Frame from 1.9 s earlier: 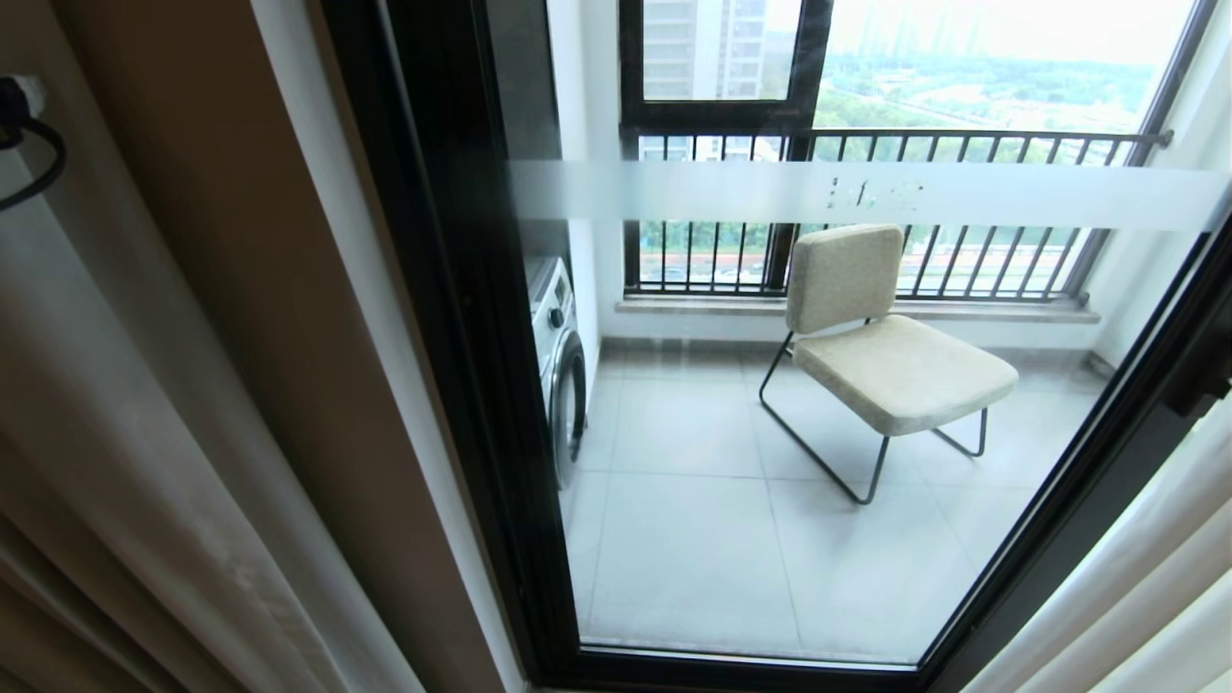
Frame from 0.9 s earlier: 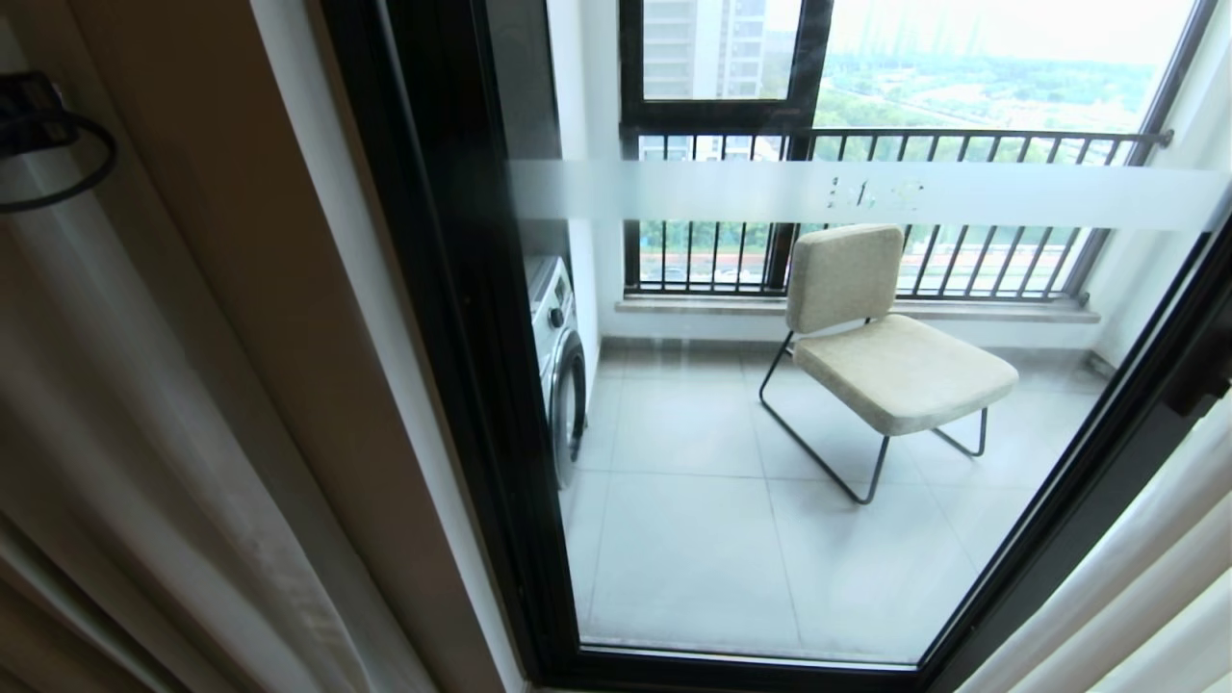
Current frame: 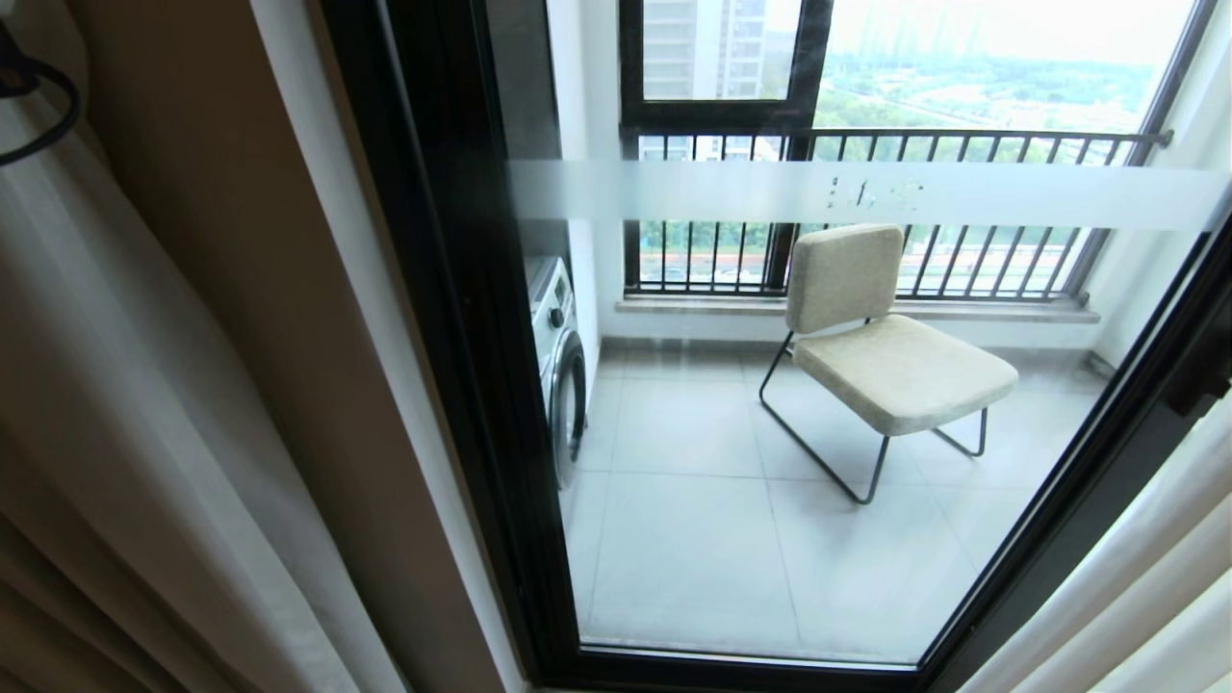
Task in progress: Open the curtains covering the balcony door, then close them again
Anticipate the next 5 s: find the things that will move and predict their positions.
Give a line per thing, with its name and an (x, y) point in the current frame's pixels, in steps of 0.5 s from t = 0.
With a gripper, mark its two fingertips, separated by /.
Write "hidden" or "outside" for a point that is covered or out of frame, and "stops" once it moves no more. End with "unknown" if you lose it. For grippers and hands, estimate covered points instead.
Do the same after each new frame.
white sheer curtain: (125, 443) (126, 422) (142, 402) (164, 384) (177, 375) (182, 375) (174, 375) (177, 370) stops
robot's left gripper: outside/(0, 50) outside outside (149, 1)/outside (177, 5)/(181, 5) (187, 6)/(191, 5) (193, 10)/(198, 9) (204, 5)/(208, 4) stops

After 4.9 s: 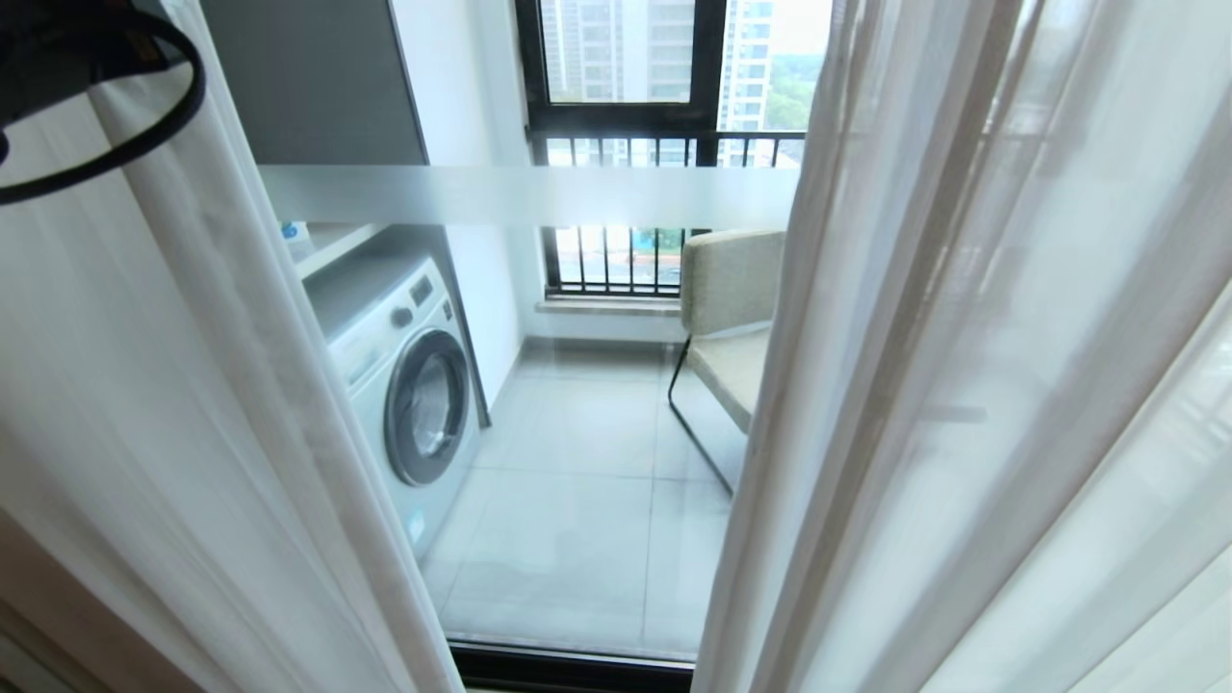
white sheer curtain: (181, 366) (177, 370) (177, 375) (175, 380) (172, 388) (172, 395) (183, 395) (174, 395) (166, 400) (164, 404) (207, 375)
robot's left gripper: (210, 5)/(214, 4) outside outside (207, 2)/(211, 1) (211, 7)/(215, 6) (211, 5)/(215, 4) outside outside outside outside outside

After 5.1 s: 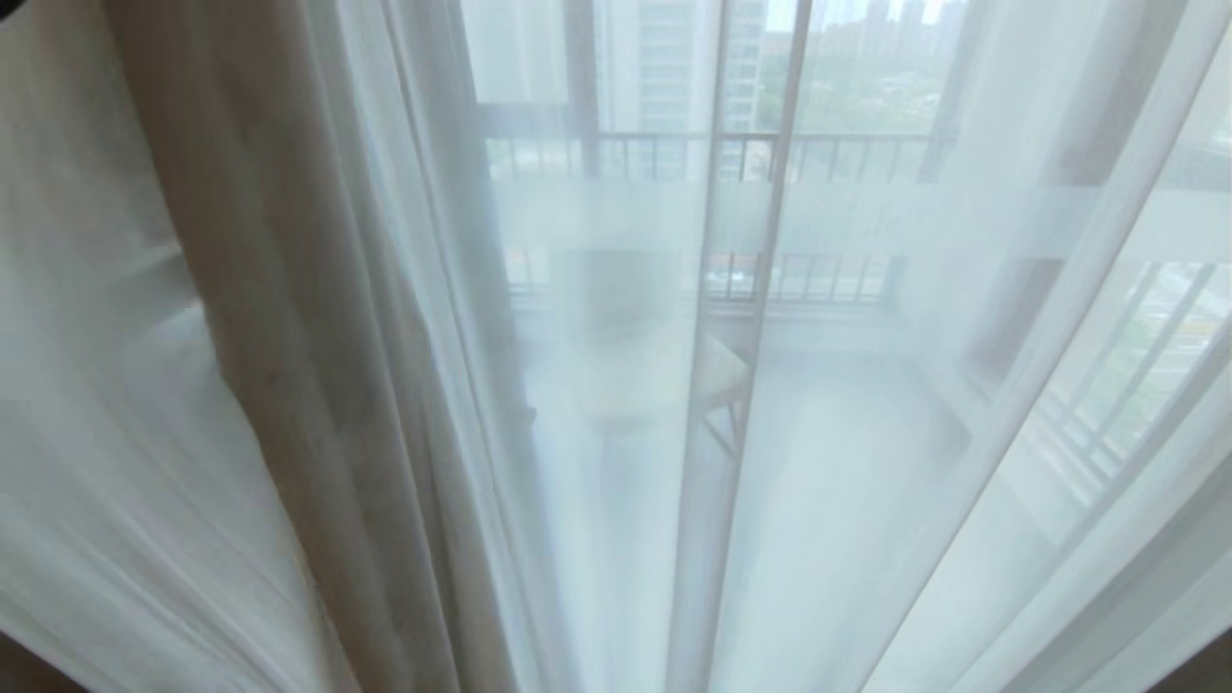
white sheer curtain: (221, 366) (321, 344) (395, 338) (436, 337) (384, 338) (305, 349) (241, 362) (227, 362) (220, 368) (210, 382) (191, 396)

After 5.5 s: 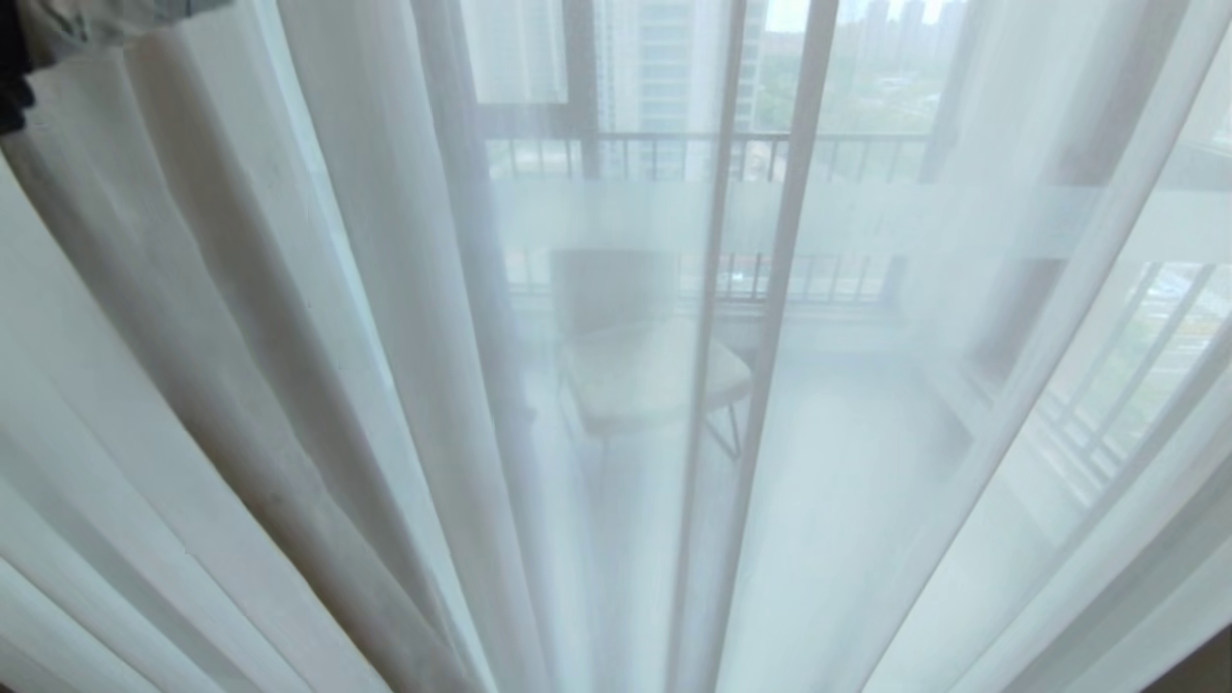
white sheer curtain: (173, 408) (158, 420) (154, 423) (145, 427) (136, 437) stops
robot's left gripper: (105, 43)/(257, 4) outside/(142, 132) outside outside outside outside outside outside (23, 687)/(27, 686) outside outside

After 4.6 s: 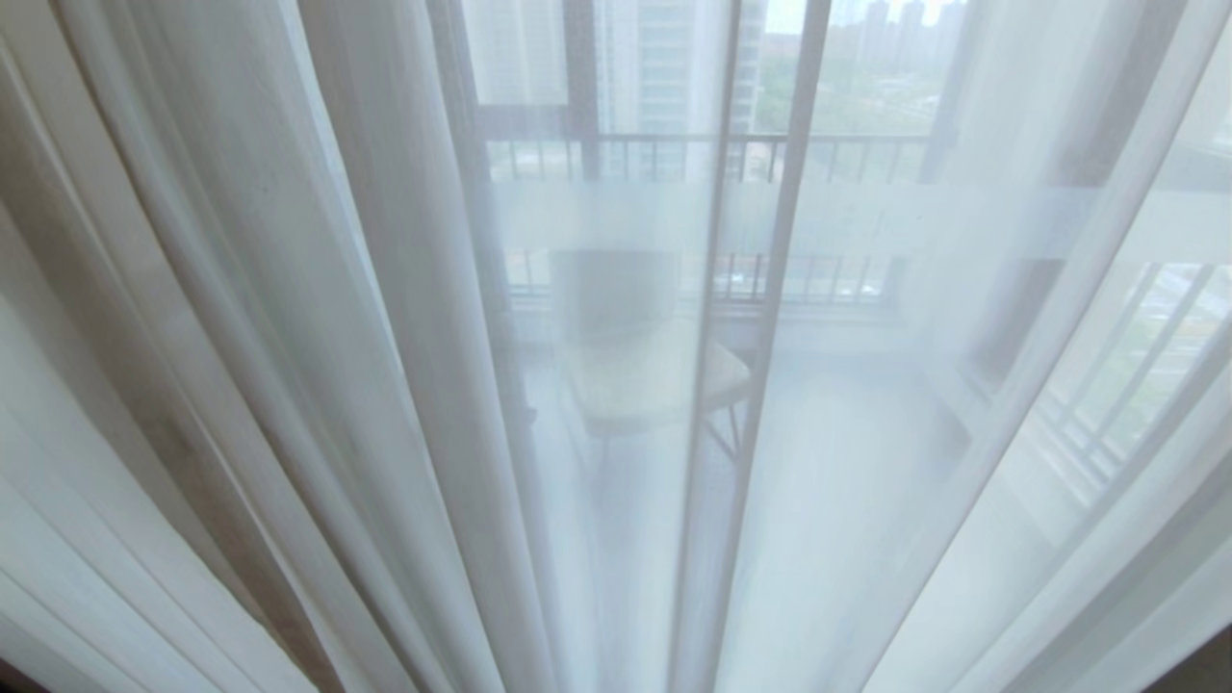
white sheer curtain: (135, 439) (135, 439) (135, 439) (135, 439) (135, 439) (135, 439) (135, 439) (117, 487) (86, 558) (68, 592) (57, 612)

